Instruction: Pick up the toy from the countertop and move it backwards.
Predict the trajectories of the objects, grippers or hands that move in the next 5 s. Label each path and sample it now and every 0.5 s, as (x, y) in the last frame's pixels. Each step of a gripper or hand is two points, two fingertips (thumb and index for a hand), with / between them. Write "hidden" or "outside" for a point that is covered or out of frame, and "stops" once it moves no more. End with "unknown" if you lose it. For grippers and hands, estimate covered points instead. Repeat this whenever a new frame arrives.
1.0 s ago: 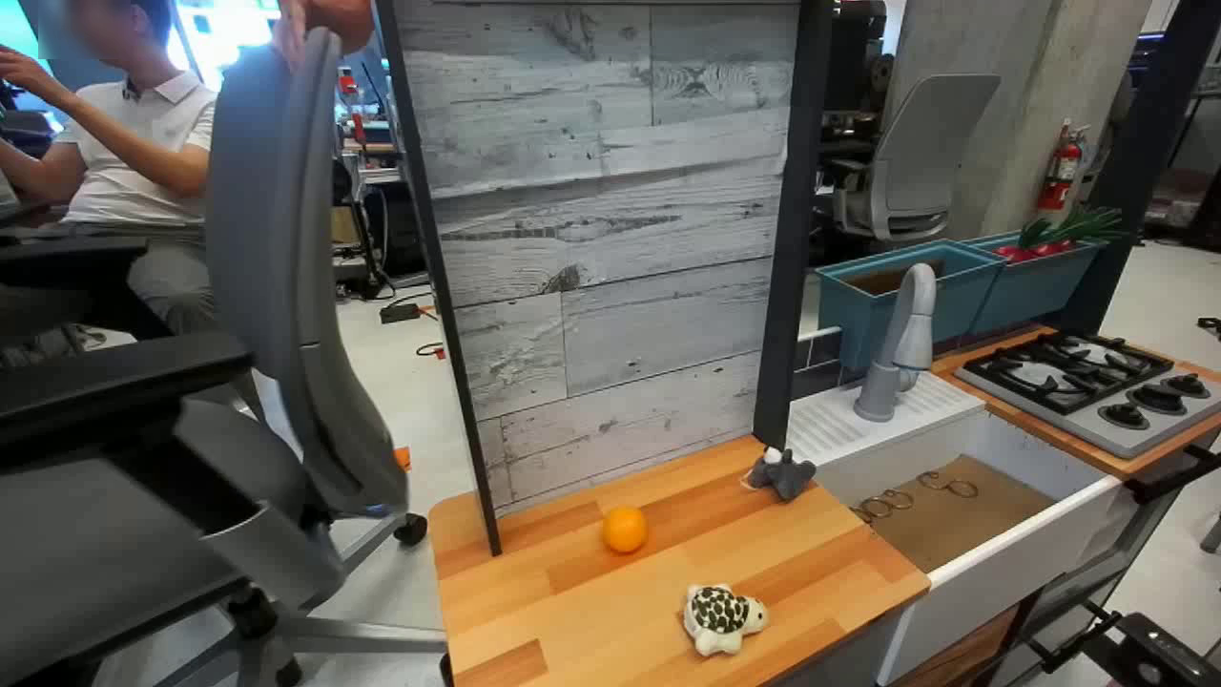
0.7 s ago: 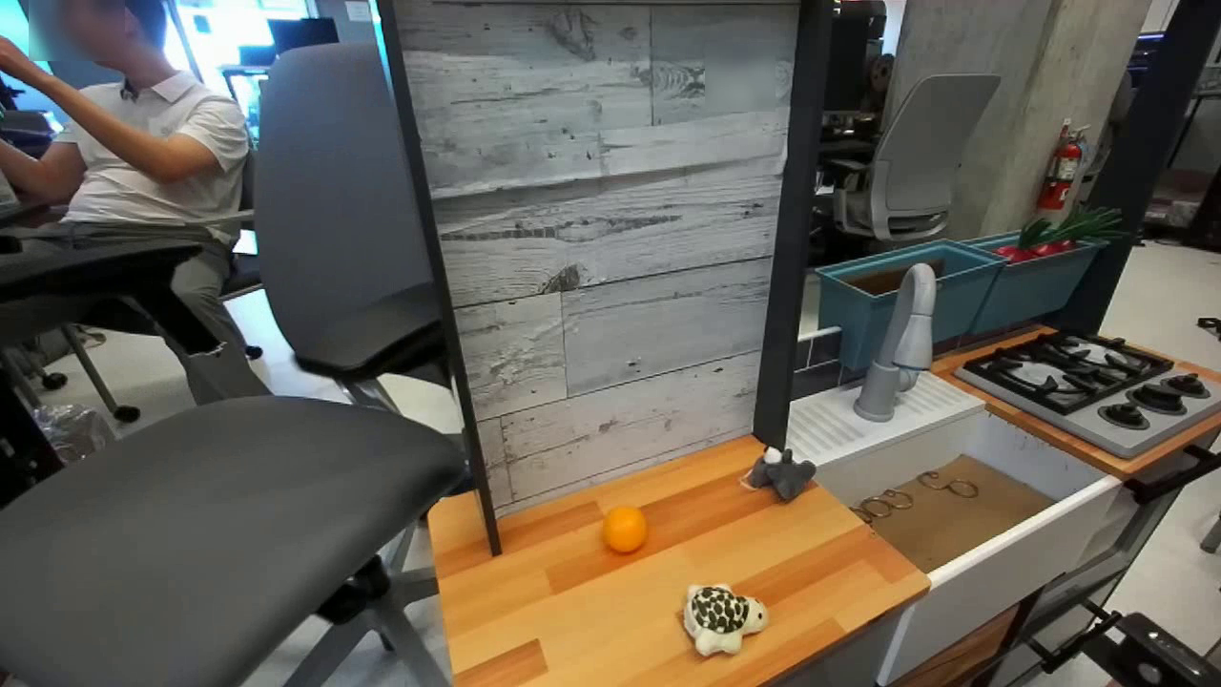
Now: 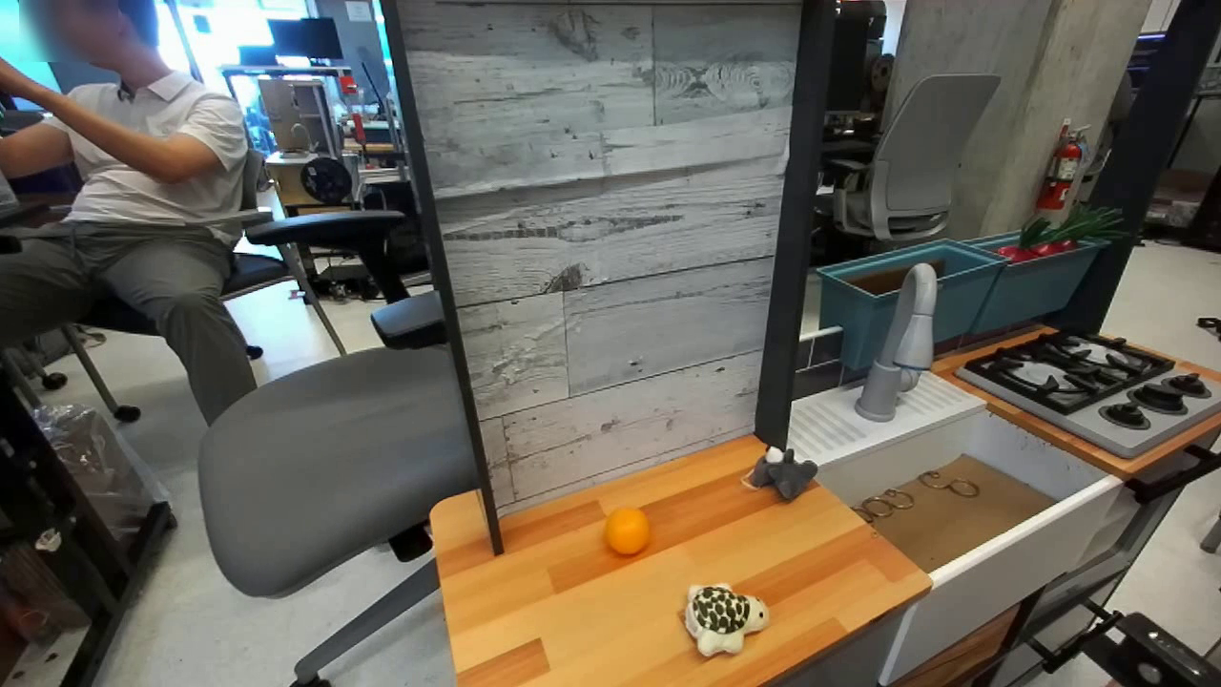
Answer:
gray plush toy: (782, 475) (782, 475) (782, 475) (782, 475) (782, 475) (782, 475) (782, 475) (782, 475) (779, 477) (774, 479) (794, 506)
gray office chair: (391, 401) (445, 380) (485, 359) (519, 340) (530, 339) (558, 332) (568, 330) (578, 329) (565, 331) (539, 335) (531, 337)
human hand on the right: outside (354, 137)/(333, 148) (288, 130)/(267, 139) (330, 304)/(343, 321) (304, 339)/(277, 358) (325, 47)/(349, 46) (336, 176)/(347, 186) (347, 304)/(344, 327) (310, 347)/(299, 370) (249, 346)/(233, 364) outside
gripper: outside outside outside (1146, 262)/(1062, 289) (982, 349)/(900, 392) (859, 412)/(776, 442) (816, 436)/(739, 457) (811, 466)/(741, 489) (775, 468)/(746, 478) (763, 469)/(752, 474) (802, 515)/(790, 520)

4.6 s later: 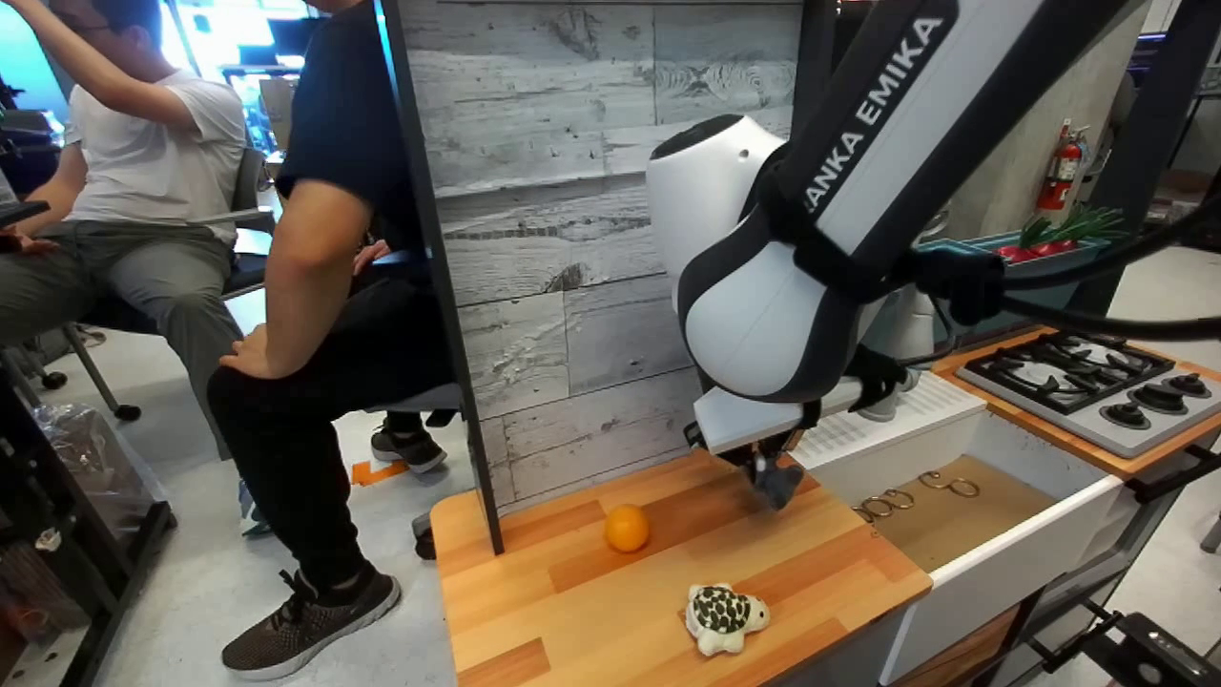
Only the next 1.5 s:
gray plush toy: (773, 479) (799, 512) (826, 546) (847, 572)
gripper: (767, 473)/(755, 478) (813, 526)/(800, 531) (842, 547)/(815, 557) (843, 529)/(768, 561)

